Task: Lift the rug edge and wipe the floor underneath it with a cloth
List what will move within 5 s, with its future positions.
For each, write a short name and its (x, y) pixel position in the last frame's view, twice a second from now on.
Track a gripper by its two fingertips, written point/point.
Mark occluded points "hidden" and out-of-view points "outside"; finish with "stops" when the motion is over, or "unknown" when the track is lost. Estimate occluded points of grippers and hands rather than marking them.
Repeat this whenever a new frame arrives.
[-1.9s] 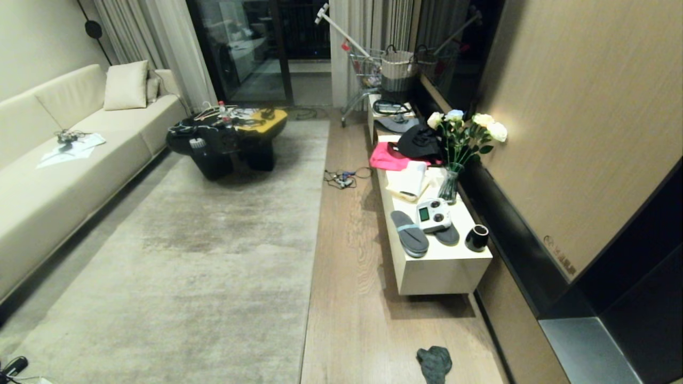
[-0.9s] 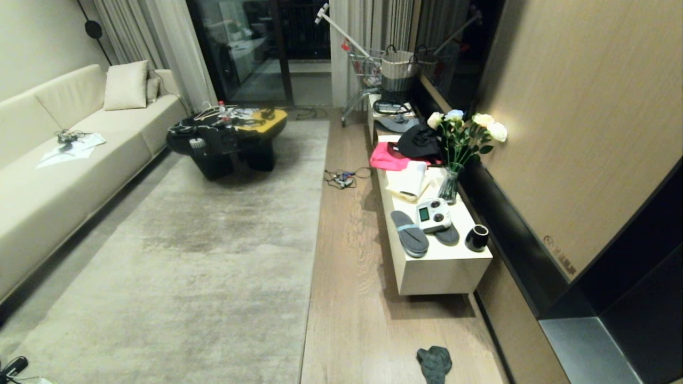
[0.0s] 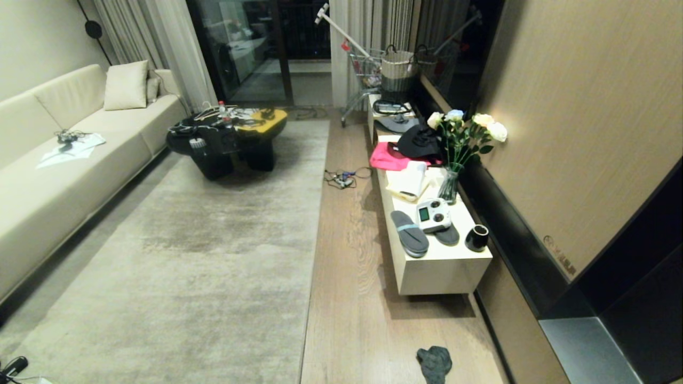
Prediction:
dark grey cloth: (434, 366) (434, 366) (434, 366) (436, 364) (438, 361) (441, 356) (444, 349) (449, 341) (452, 335) stops

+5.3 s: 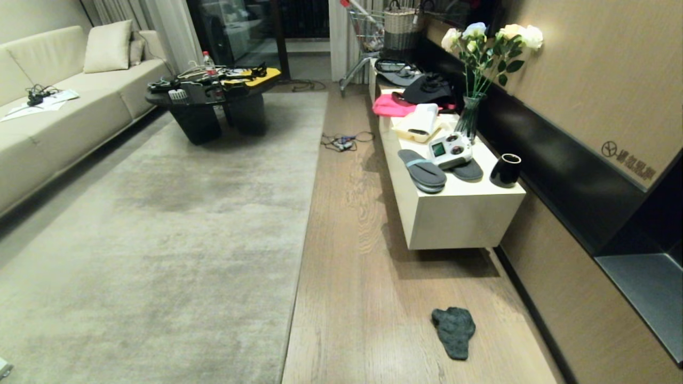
dark grey cloth: (454, 331) (454, 331) (454, 331) (454, 331) (454, 330) (454, 330) (455, 315) (457, 299) (460, 284) (463, 269) (468, 254)

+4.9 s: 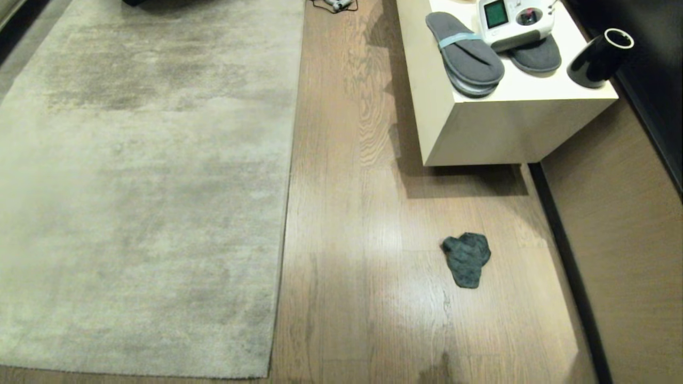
dark grey cloth: (466, 258) (472, 244) (479, 231) (488, 217) (500, 203) (514, 189) (532, 176) (543, 169) stops

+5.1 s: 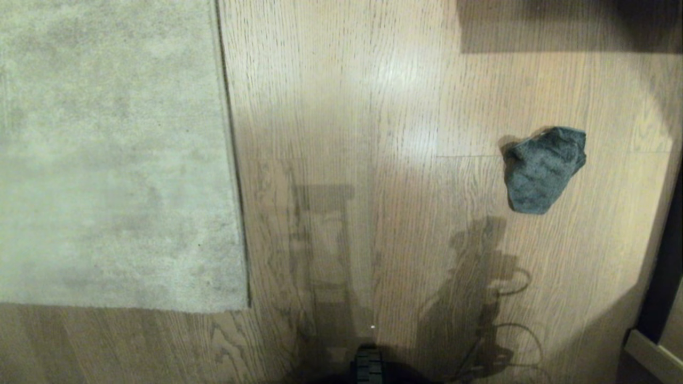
dark grey cloth: (543, 169) (543, 169) (543, 169) (543, 169) (543, 169) (543, 169) (543, 169) (544, 169) (541, 169) (539, 165) (547, 154)
robot's right gripper: outside outside outside (636, 292)/(638, 291) (533, 208)/(560, 200) (517, 178)/(557, 170) (521, 172)/(567, 165) (515, 173)/(561, 166) (518, 176)/(546, 171) (532, 170)/(535, 169) (552, 158)/(555, 157)

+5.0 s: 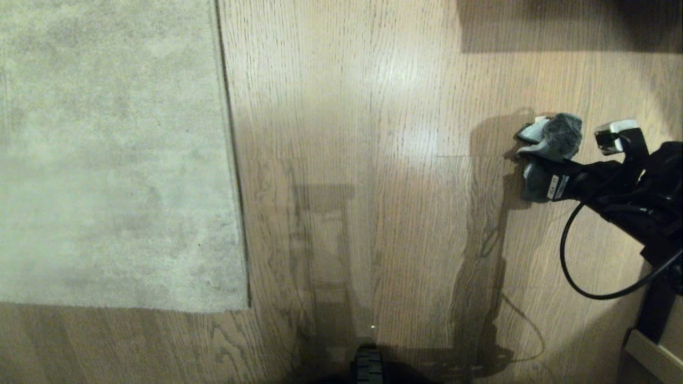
dark grey cloth: (547, 154) (566, 160) (593, 190) (627, 241) (646, 300) (654, 335) (651, 354) (650, 356) (649, 356) (651, 351) (665, 338)
robot's right gripper: (552, 158)/(555, 157) (580, 167)/(583, 167) (621, 202)/(626, 201) (672, 258)/(676, 257) outside outside outside outside outside outside outside

